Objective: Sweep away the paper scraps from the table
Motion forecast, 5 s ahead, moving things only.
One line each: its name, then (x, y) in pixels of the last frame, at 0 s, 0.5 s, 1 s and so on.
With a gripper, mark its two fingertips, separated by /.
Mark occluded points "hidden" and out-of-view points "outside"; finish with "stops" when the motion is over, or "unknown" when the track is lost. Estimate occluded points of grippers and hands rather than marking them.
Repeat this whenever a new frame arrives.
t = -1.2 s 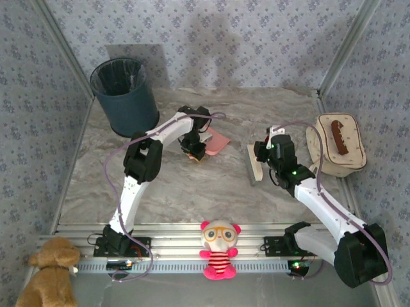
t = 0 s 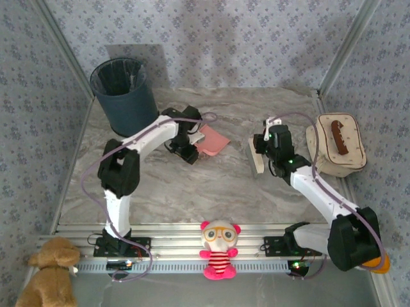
wooden hand brush: (258, 155) (254, 137) (241, 128) (228, 128) (222, 132) (219, 135) (219, 138) (220, 138) stops
robot's left gripper: (183, 157)/(191, 162) (169, 154)/(178, 159) (160, 157)/(170, 160) (158, 159)/(168, 161) (157, 159)/(167, 161) (157, 160)/(167, 162) stops
robot's right gripper: (258, 136)/(263, 135) (250, 118)/(255, 117) (231, 113)/(236, 111) (214, 115)/(217, 111) (205, 120)/(208, 116) (204, 128)/(207, 124) (200, 140)/(204, 133) (200, 149)/(205, 140) (199, 154)/(205, 144) (200, 158)/(207, 146) (196, 158)/(204, 144)

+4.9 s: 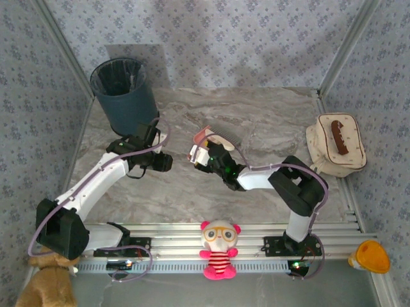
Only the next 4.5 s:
robot's left gripper: (159, 162)/(169, 164) (157, 160)/(167, 162) (138, 146)/(149, 148) (116, 147)/(127, 146) (110, 151)/(123, 148) (119, 145)/(134, 144) (121, 147)/(137, 147) (119, 147)/(140, 146) stops
robot's right gripper: (197, 158)/(205, 145) (197, 156)/(206, 142) (216, 145)/(229, 135) (249, 138)/(266, 133) (279, 144)/(298, 144) (280, 149)/(299, 150) (280, 146)/(298, 148) (275, 149)/(295, 149) (273, 145)/(295, 145) (273, 145)/(295, 146)

